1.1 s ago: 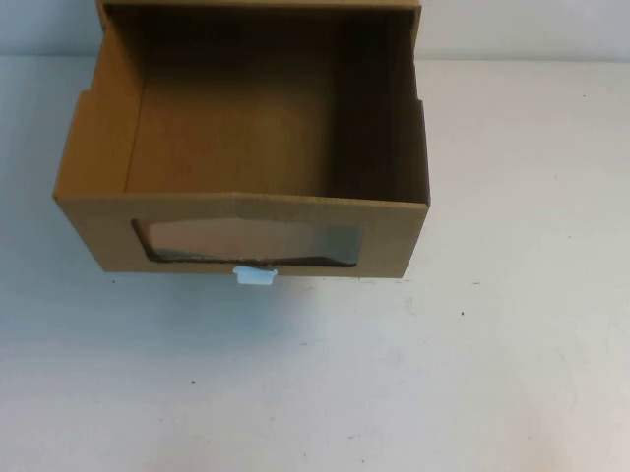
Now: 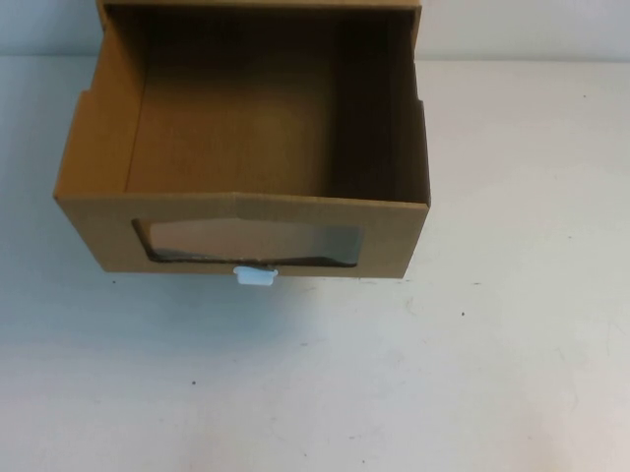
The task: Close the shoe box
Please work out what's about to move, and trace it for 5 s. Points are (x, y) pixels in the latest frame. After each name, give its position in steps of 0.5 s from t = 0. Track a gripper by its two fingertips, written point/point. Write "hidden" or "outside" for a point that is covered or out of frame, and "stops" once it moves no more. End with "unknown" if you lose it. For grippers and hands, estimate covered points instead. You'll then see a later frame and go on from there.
brown cardboard shoe box drawer: (247, 146) (247, 146) (247, 146) (248, 146) (249, 147) (249, 147) (249, 147) (250, 147) (252, 143) (254, 122) (257, 105)
right gripper: outside outside outside outside outside outside (510, 317)/(510, 294) (355, 278)/(353, 257) (233, 232)/(229, 212) (232, 156)/(229, 136) (233, 107)/(230, 88)

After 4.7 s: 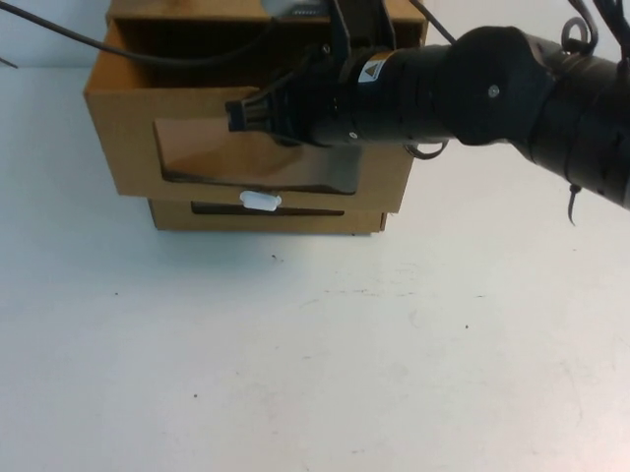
brown cardboard shoe box drawer: (254, 114) (258, 99) (261, 87) (263, 77) (266, 71) stops
left gripper: outside outside outside outside outside outside outside (5, 421)/(20, 426) (10, 427)/(24, 432) (14, 432)/(28, 437) (14, 433)/(29, 438)
right gripper: (230, 126)/(227, 106) (234, 95)/(232, 76) (236, 71)/(234, 54) (247, 49)/(244, 31) (310, 69)/(306, 40) outside (590, 422)/(605, 392) outside (621, 446)/(628, 430) outside outside

